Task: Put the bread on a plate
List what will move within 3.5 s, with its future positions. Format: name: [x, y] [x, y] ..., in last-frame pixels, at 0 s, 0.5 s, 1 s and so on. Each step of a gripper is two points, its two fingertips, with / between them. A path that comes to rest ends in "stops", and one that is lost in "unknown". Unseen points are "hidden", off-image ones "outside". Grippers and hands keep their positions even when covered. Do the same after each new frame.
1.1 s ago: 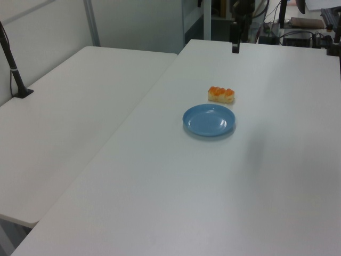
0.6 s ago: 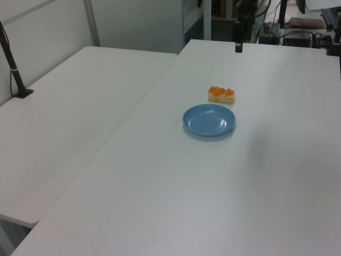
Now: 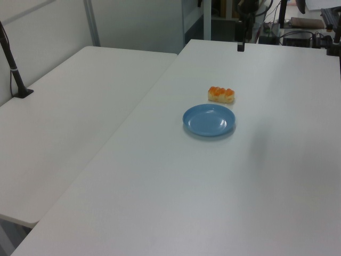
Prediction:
bread: [221, 95] [221, 95] [221, 95] [221, 95] [221, 95] [218, 92] [211, 102] [207, 111]
gripper: [248, 39]/[241, 51] [240, 48]/[232, 59] [234, 71]/[226, 81] [228, 81]/[220, 90] [227, 86]/[220, 95] [221, 92]/[217, 97] [212, 95]/[209, 100] [207, 113]/[204, 119]

